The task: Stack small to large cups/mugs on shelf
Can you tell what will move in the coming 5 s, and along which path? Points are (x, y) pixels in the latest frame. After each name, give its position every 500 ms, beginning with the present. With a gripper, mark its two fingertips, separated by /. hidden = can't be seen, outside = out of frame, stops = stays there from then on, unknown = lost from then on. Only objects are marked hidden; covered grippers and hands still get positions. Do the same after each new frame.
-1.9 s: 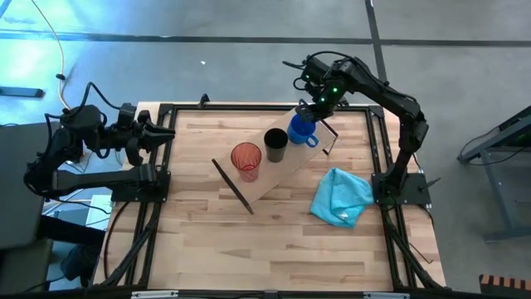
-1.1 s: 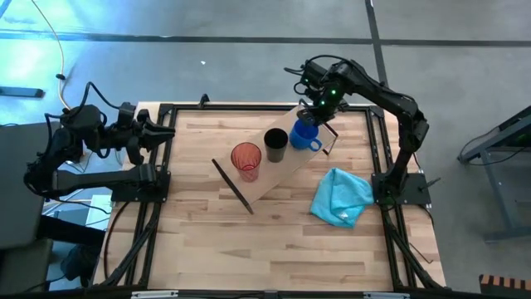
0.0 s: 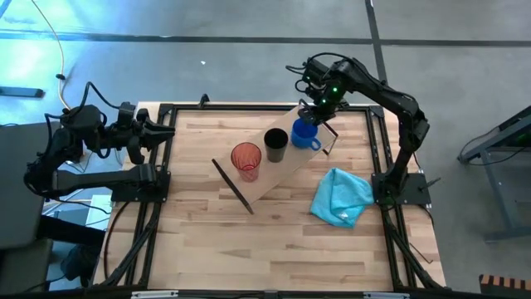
robot's right gripper: (313, 126)/(315, 125) (313, 125)/(316, 125) (312, 124)/(315, 123) (309, 122)/(312, 121) (308, 120)/(309, 119) (310, 121)/(311, 121) (309, 120)/(310, 119) (308, 120)/(311, 119) (307, 120)/(311, 118) (307, 110)/(311, 107) (311, 99)/(314, 95)

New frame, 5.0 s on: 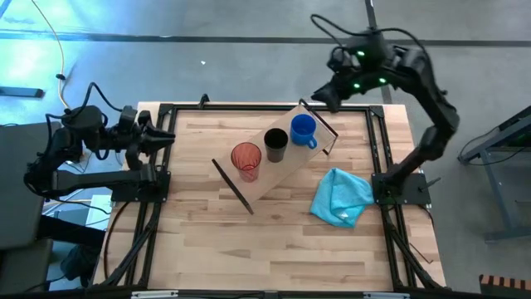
robot's left gripper: (176, 136)/(176, 140) (171, 140)/(168, 145) (148, 119)/(144, 125) (169, 117)/(166, 123) (154, 121)/(152, 126) (174, 132)/(172, 137) (193, 149)/(193, 151) (191, 137)/(190, 142) (182, 138)/(180, 142) (182, 142)/(180, 146) (188, 157)/(186, 162)
robot's right gripper: (310, 99)/(313, 95) (326, 96)/(327, 89) (369, 114)/(368, 105) (385, 117)/(385, 107) (367, 129)/(366, 121) (356, 129)/(355, 122) (347, 126)/(348, 121) (346, 133)/(346, 127) (351, 129)/(352, 122) (353, 141)/(352, 135) (346, 155)/(346, 149)

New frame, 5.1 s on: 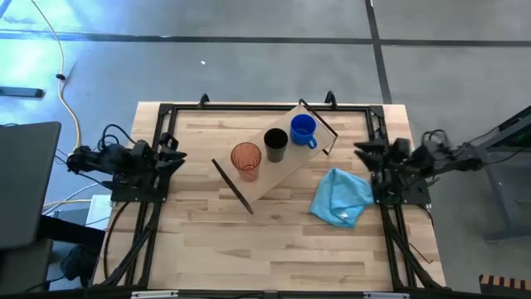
robot's left gripper: (186, 155)/(184, 160) (186, 159)/(184, 164) (184, 159)/(182, 164) (185, 159)/(183, 164) (190, 162)/(187, 167) (185, 160)/(183, 165) (187, 167)/(185, 172) (184, 166)/(182, 171) (190, 176)/(188, 181) (194, 166)/(191, 170) (199, 169)/(196, 174)
robot's right gripper: (352, 151)/(352, 145) (356, 160)/(354, 154) (348, 160)/(347, 154) (344, 161)/(343, 156) (341, 160)/(341, 155) (340, 157)/(340, 152) (341, 153)/(341, 149) (342, 151)/(342, 146) stops

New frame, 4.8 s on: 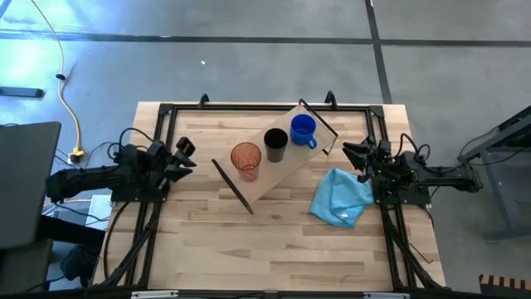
robot's left gripper: (196, 166)/(193, 171) (203, 167)/(201, 172) (195, 164)/(193, 169) (204, 167)/(202, 171) (209, 169)/(209, 173) (212, 178)/(211, 182) (211, 176)/(210, 180) (201, 170)/(200, 175) stops
robot's right gripper: (342, 148)/(342, 144) (341, 149)/(341, 145) (344, 148)/(344, 143) (341, 150)/(342, 146) (340, 151)/(341, 146) (339, 154)/(339, 149) (335, 163)/(335, 159) (335, 165)/(335, 160) (333, 170)/(333, 165) (332, 175)/(332, 170) (328, 179)/(328, 174)

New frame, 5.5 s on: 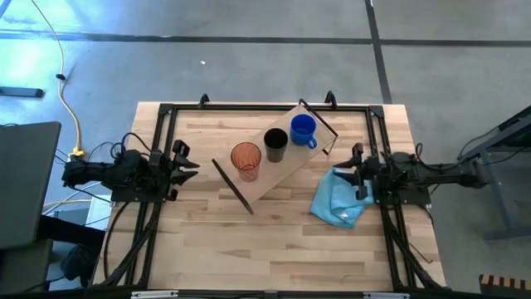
robot's left gripper: (199, 167)/(198, 172) (199, 167)/(198, 172) (199, 167)/(198, 172) (199, 168)/(198, 173) (199, 167)/(198, 173) (199, 168)/(198, 173) (205, 167)/(204, 171) (208, 164)/(208, 169) stops

